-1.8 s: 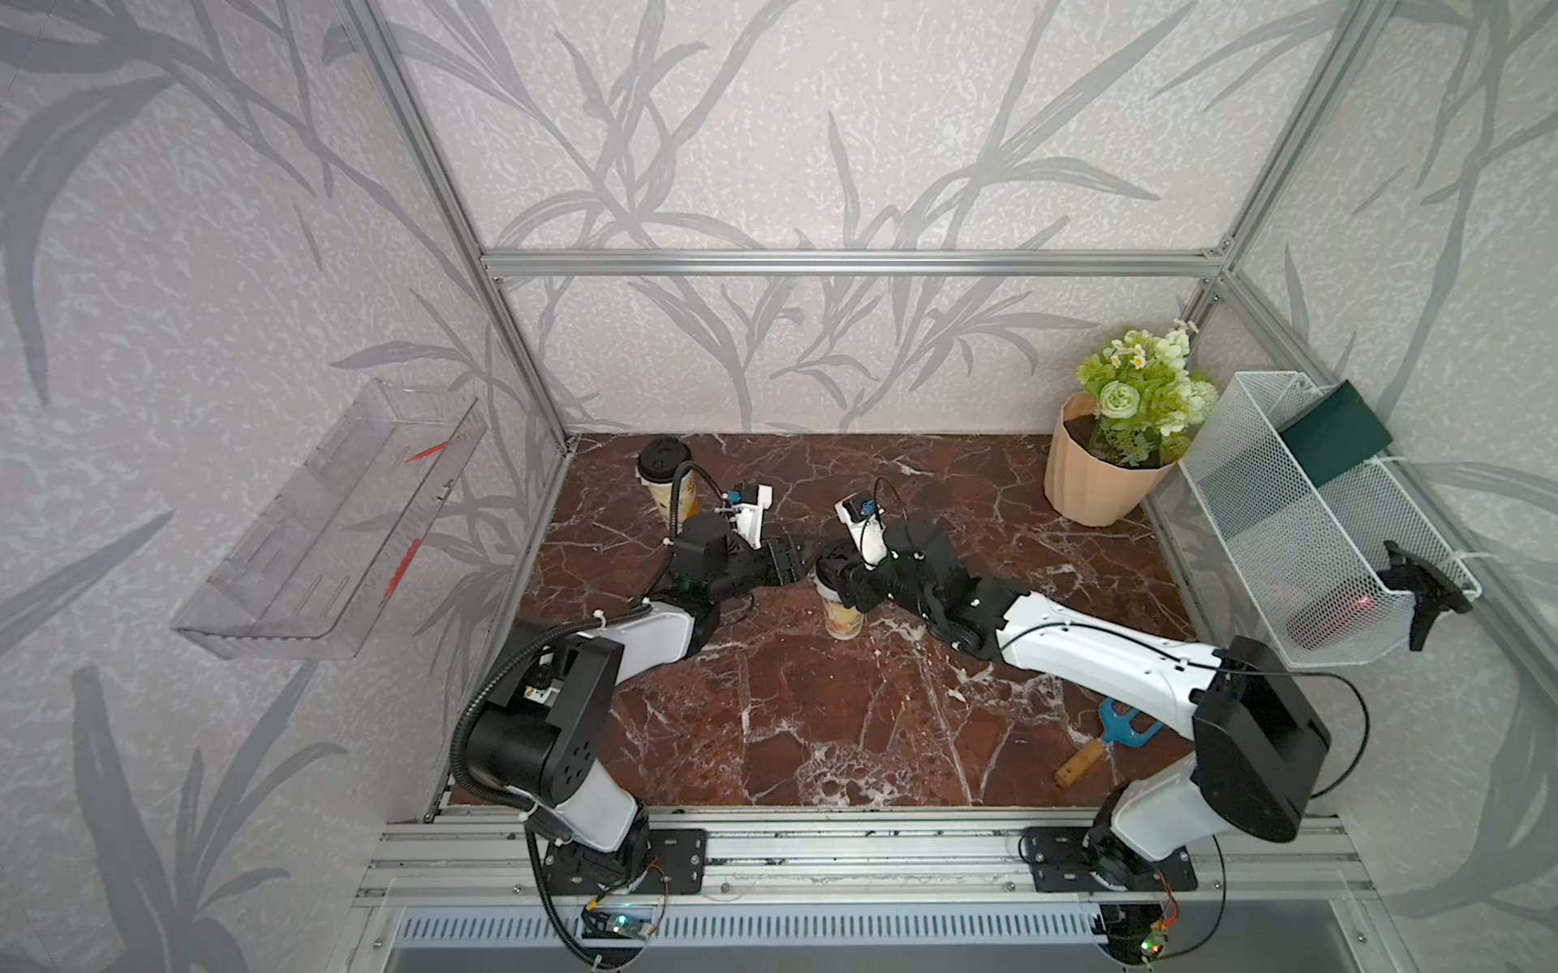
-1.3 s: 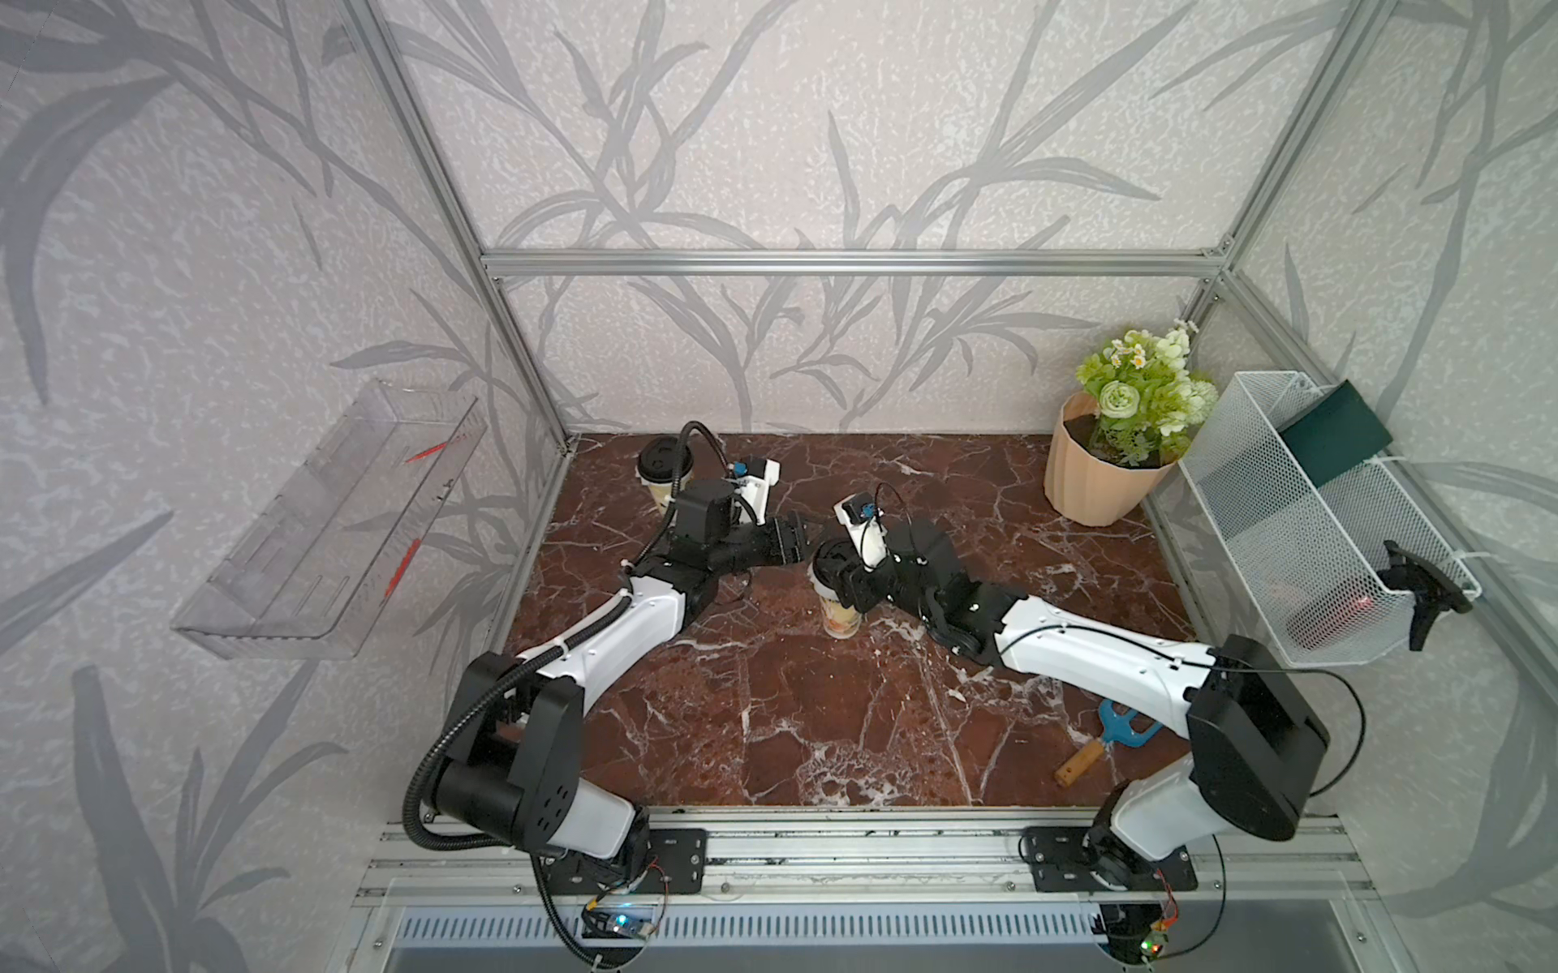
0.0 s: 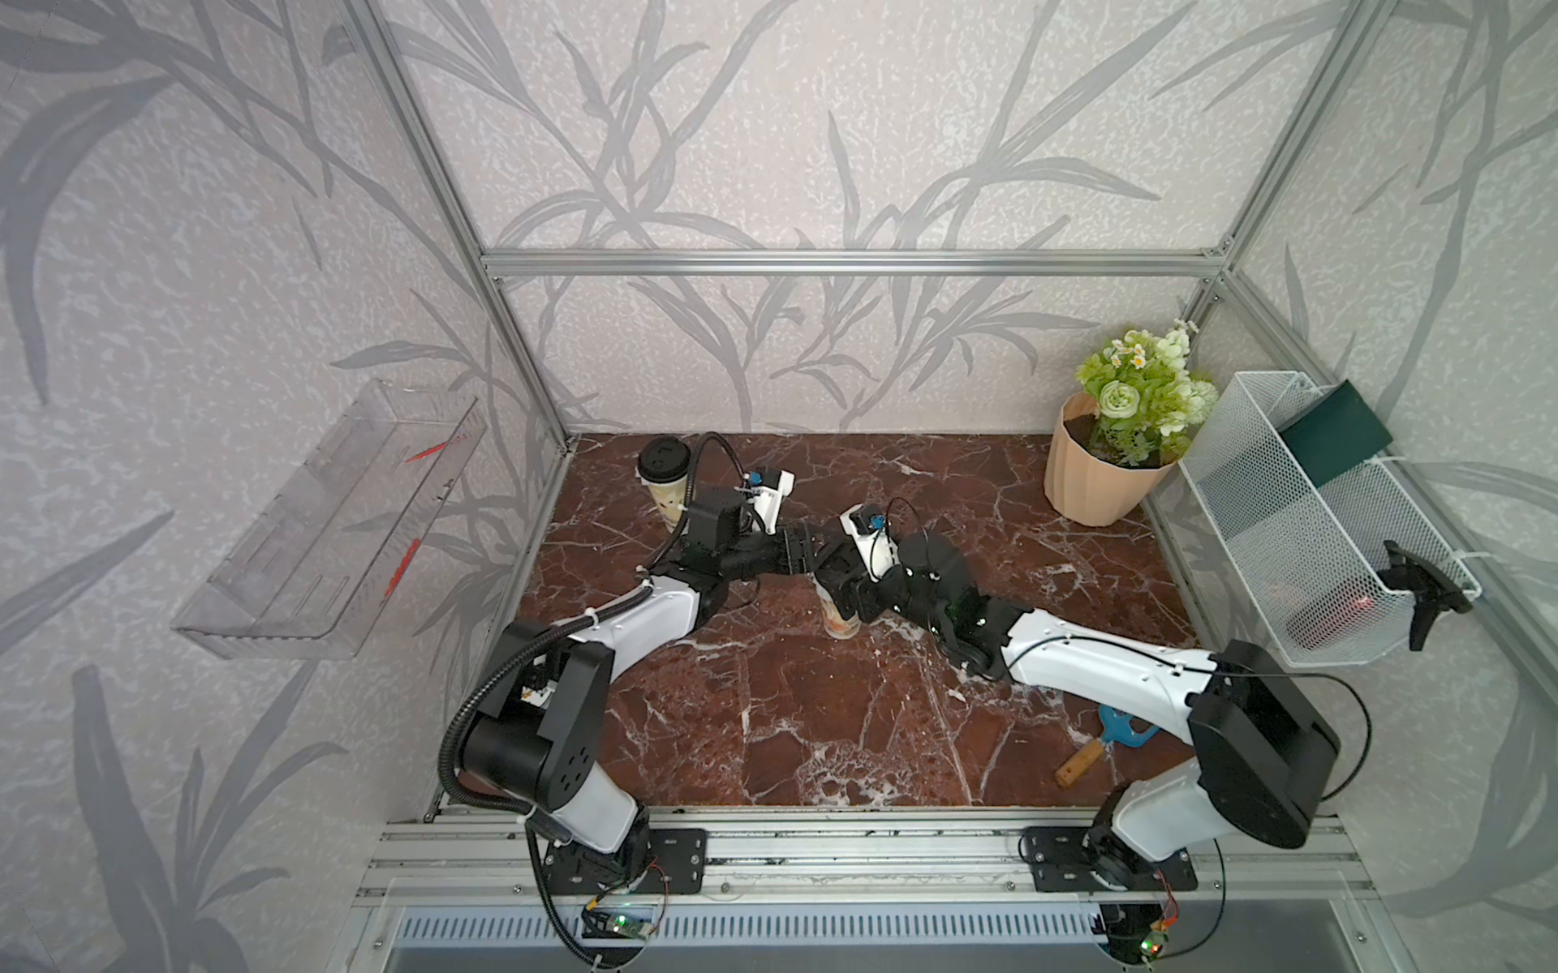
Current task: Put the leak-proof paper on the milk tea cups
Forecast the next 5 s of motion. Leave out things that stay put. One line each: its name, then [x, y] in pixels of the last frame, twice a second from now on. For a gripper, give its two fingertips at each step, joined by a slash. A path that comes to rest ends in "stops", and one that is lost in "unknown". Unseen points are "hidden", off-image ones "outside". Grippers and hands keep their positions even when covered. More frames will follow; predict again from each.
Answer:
robot's right gripper: [815, 576]/[855, 546] [825, 568]/[862, 547] [843, 567]/[883, 551] [848, 566]/[881, 555] [858, 568]/[879, 568] [868, 549]/[896, 552] [872, 545]/[899, 548] [884, 558]/[913, 564] [880, 534]/[914, 537] [875, 537]/[911, 538] [872, 545]/[909, 546]

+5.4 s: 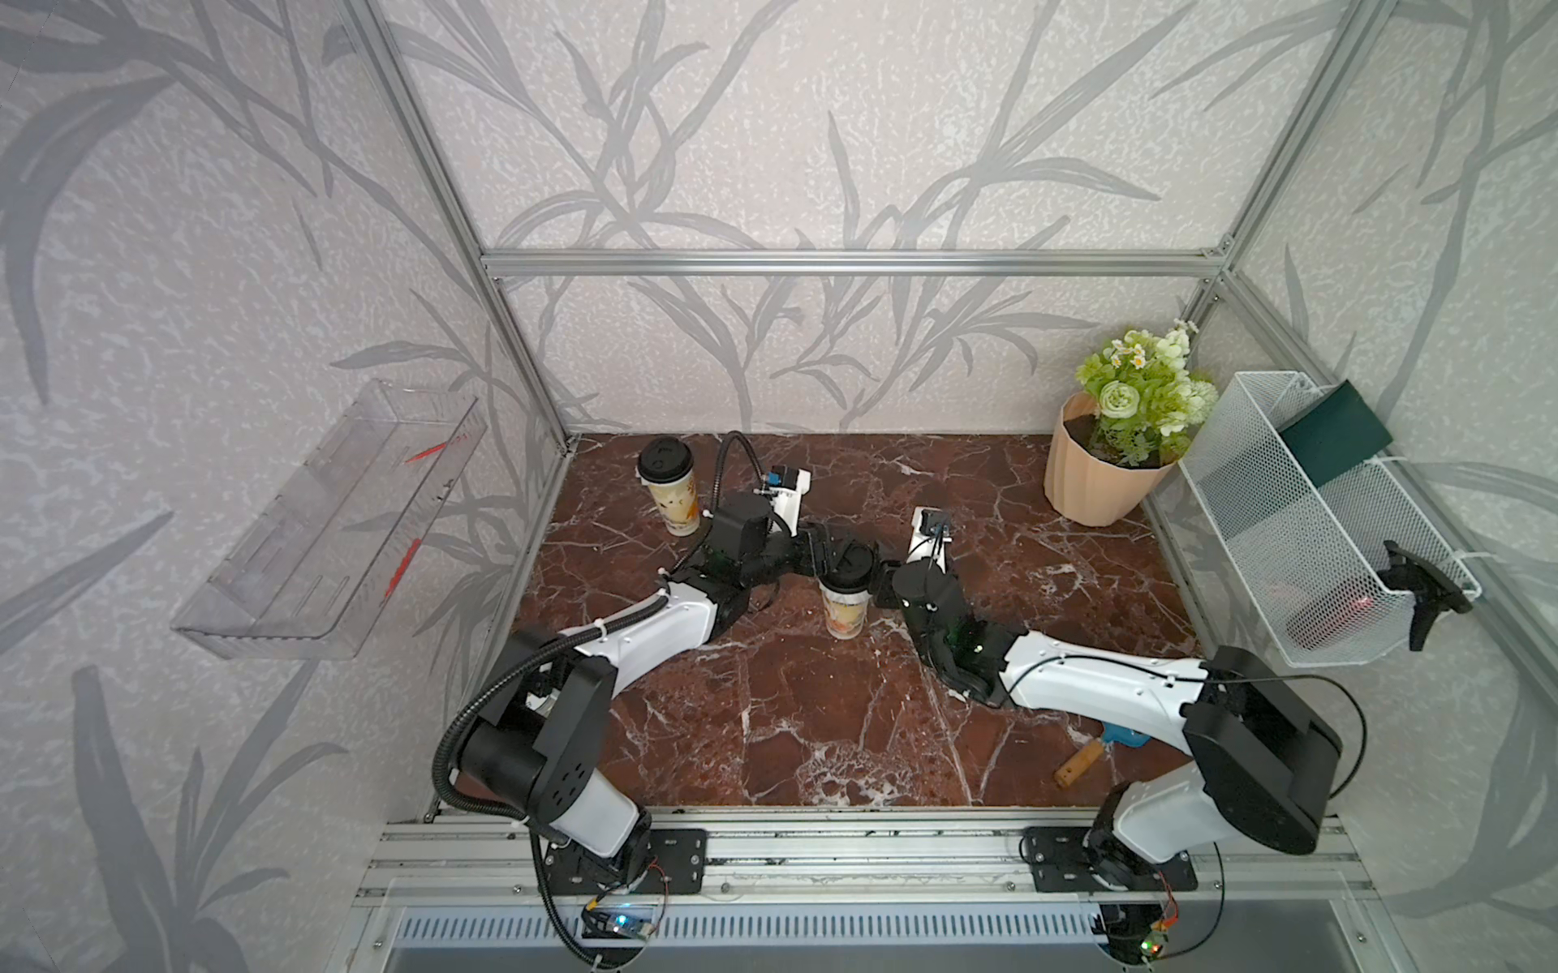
robot's right gripper: [874, 551]/[913, 553] [874, 555]/[914, 562] [870, 556]/[916, 557] [853, 567]/[893, 557] [846, 573]/[880, 563] [849, 572]/[876, 565] [860, 569]/[878, 569] [865, 564]/[881, 565] [877, 543]/[897, 547] stops

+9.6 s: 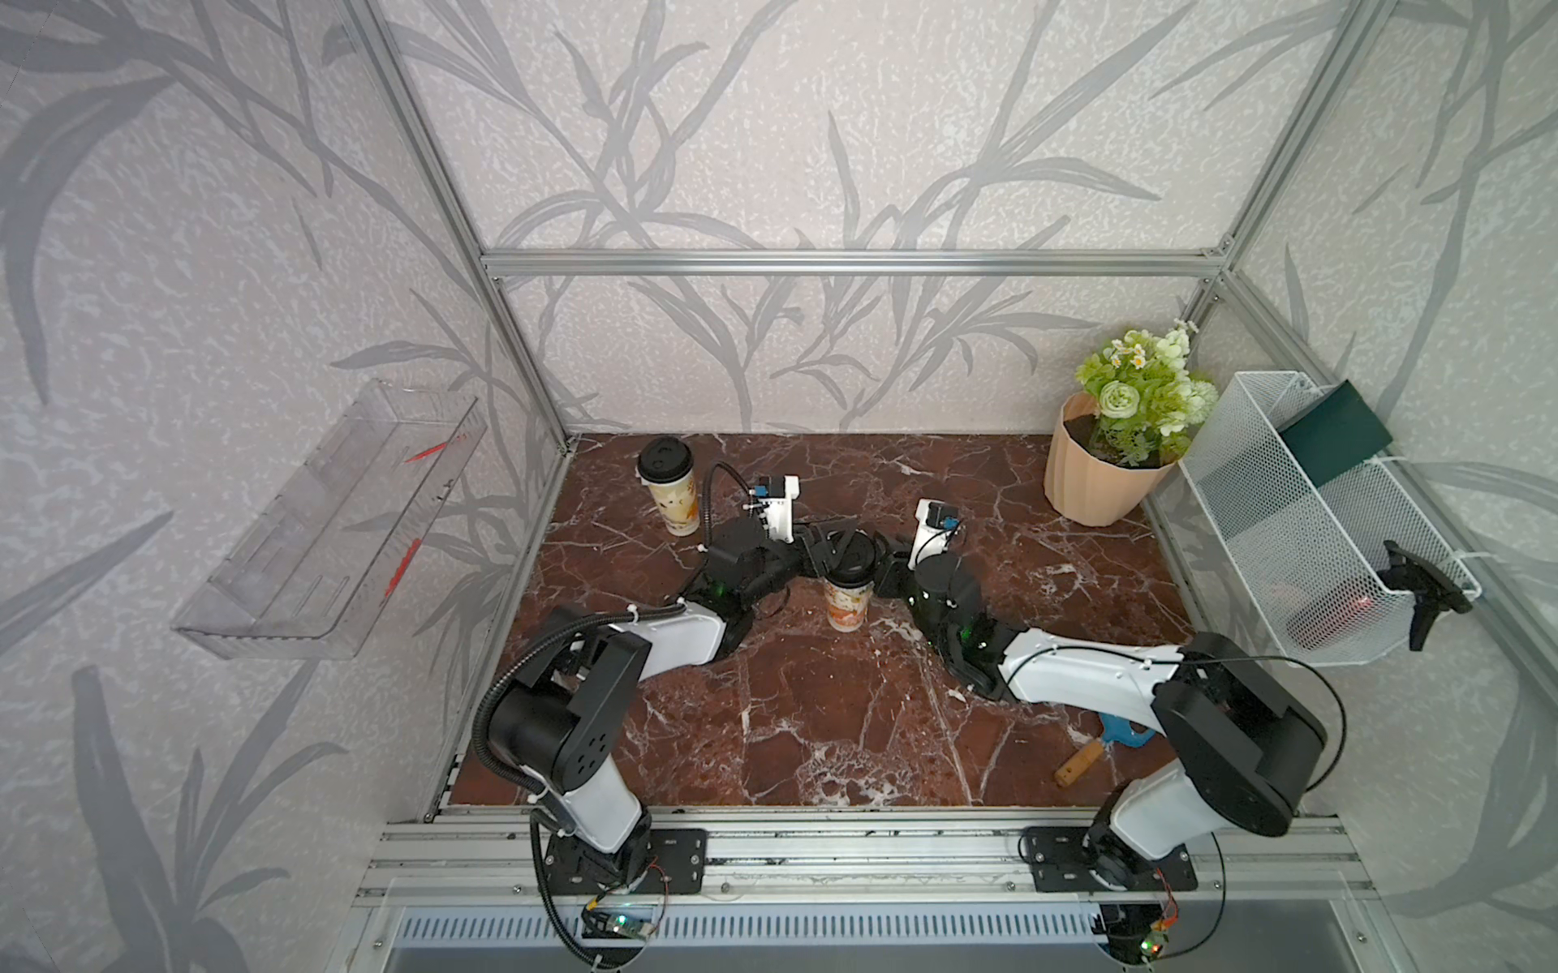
robot's right gripper: [872, 543]/[893, 544] [873, 544]/[895, 545] [892, 550]/[922, 546] [871, 563]/[901, 555] [865, 564]/[898, 555] [864, 566]/[897, 556] [864, 565]/[899, 555] [861, 555]/[896, 545] [860, 549]/[887, 545] [845, 560]/[867, 561] [864, 567]/[887, 565]

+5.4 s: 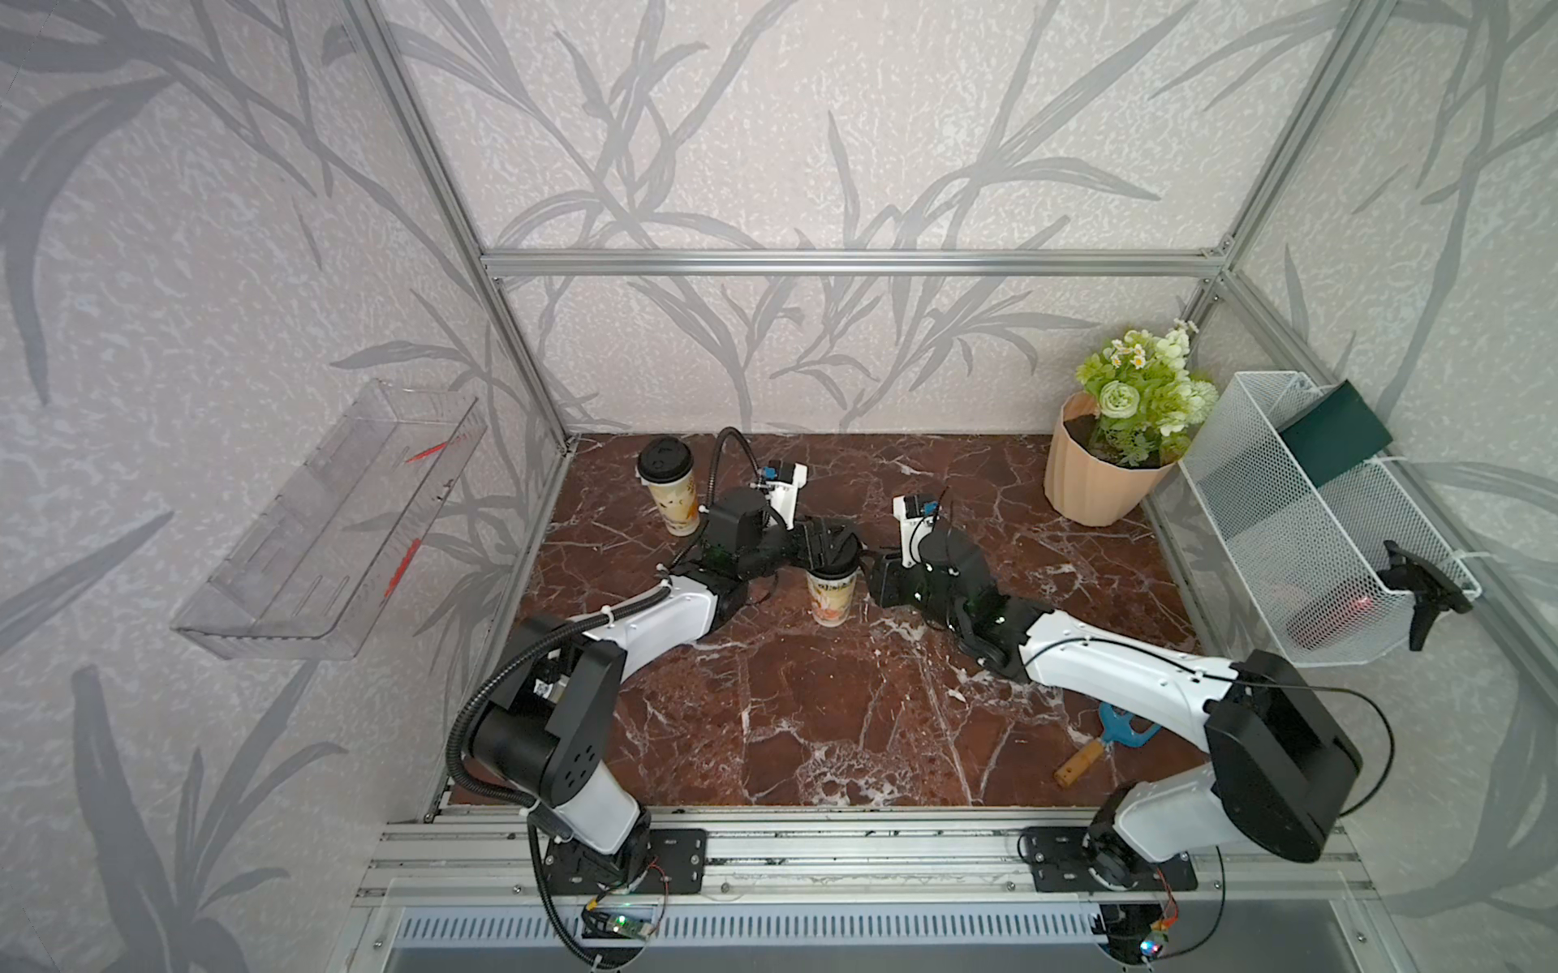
robot's left gripper: [824, 527]/[851, 530] [822, 527]/[848, 530] [821, 526]/[848, 530] [820, 525]/[847, 528] [823, 524]/[849, 527] [826, 522]/[853, 526] [826, 520]/[853, 523] [824, 518]/[851, 521] [817, 519]/[850, 520] [803, 522]/[840, 522] [784, 524]/[834, 523]

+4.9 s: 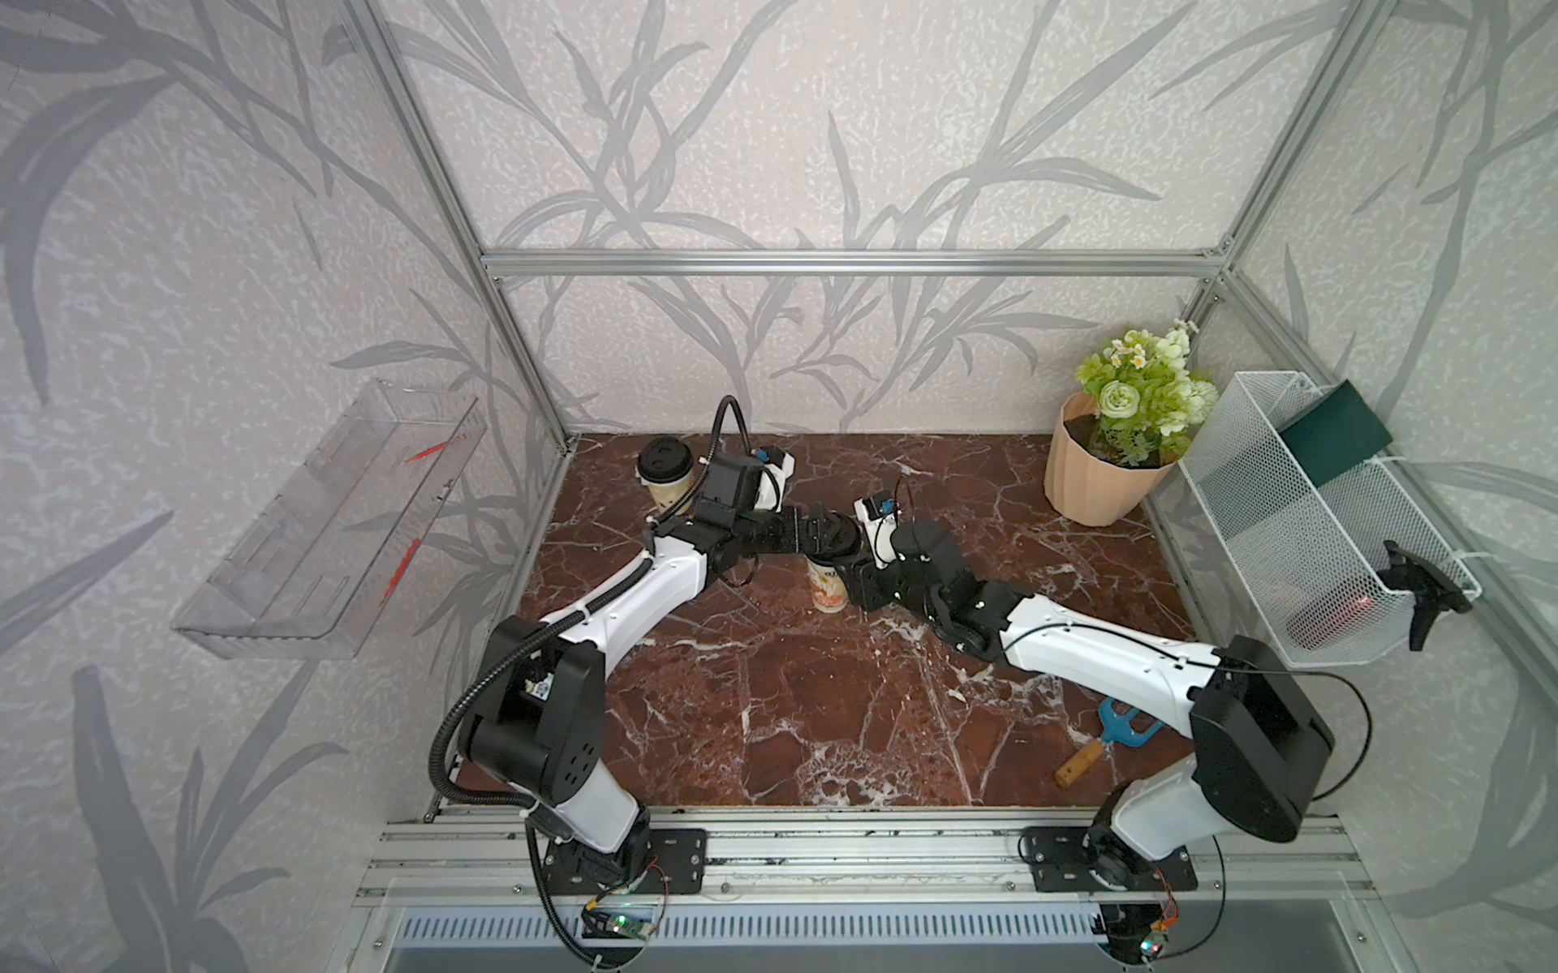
robot's right gripper: [835, 561]/[867, 547] [835, 558]/[870, 543] [842, 550]/[879, 536] [841, 512]/[873, 506] [837, 518]/[863, 515] [837, 522]/[857, 524] [843, 521]/[867, 522] [858, 516]/[879, 516] stops

